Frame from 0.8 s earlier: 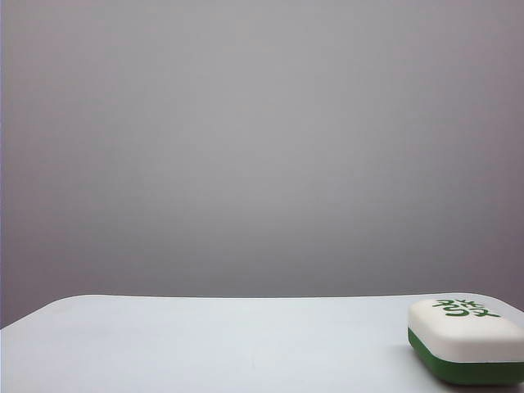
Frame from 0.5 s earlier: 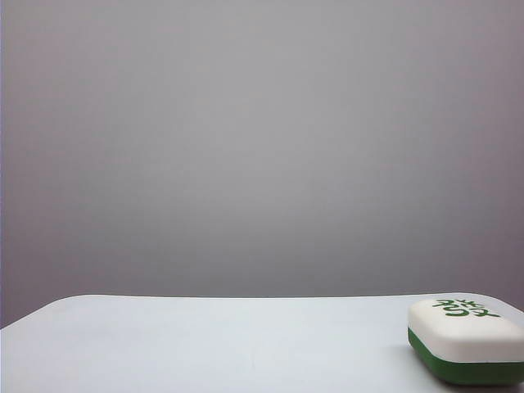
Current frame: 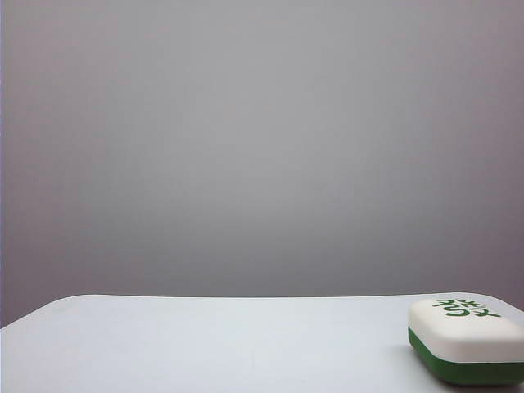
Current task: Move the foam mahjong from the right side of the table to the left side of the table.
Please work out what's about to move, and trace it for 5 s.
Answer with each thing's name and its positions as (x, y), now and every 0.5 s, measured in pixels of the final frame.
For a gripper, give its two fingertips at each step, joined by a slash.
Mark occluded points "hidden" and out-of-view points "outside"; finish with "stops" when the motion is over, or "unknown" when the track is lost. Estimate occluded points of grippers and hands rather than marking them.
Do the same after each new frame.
white and green foam mahjong tile: (468, 341) (468, 341) (468, 341) (468, 341) (457, 341) (424, 343) (350, 347) (270, 354) (193, 350) (117, 351) (66, 346)
robot's left gripper: outside outside (35, 10)/(35, 10) (42, 20)/(42, 20) (56, 27)/(56, 27) (54, 29)/(54, 29) (49, 37)/(49, 37) (8, 32)/(8, 32) outside outside outside
robot's right gripper: outside outside outside outside (520, 319)/(520, 319) (467, 340)/(467, 340) (380, 326)/(380, 326) (321, 356)/(321, 356) (261, 352)/(261, 352) (162, 368)/(162, 368) (109, 357)/(109, 357)

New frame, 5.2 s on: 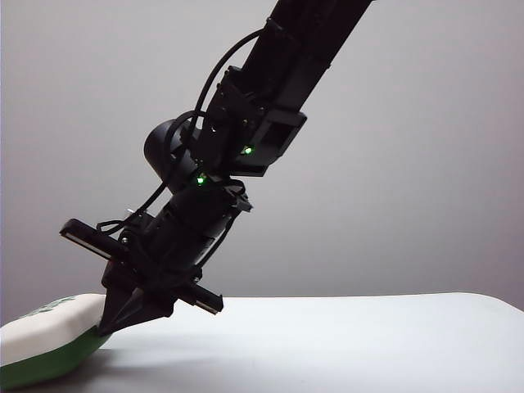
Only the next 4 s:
robot's right gripper: (95, 334)/(95, 334) (123, 291)/(123, 291) (252, 101)/(252, 101) (421, 15)/(421, 15) outside outside outside outside outside

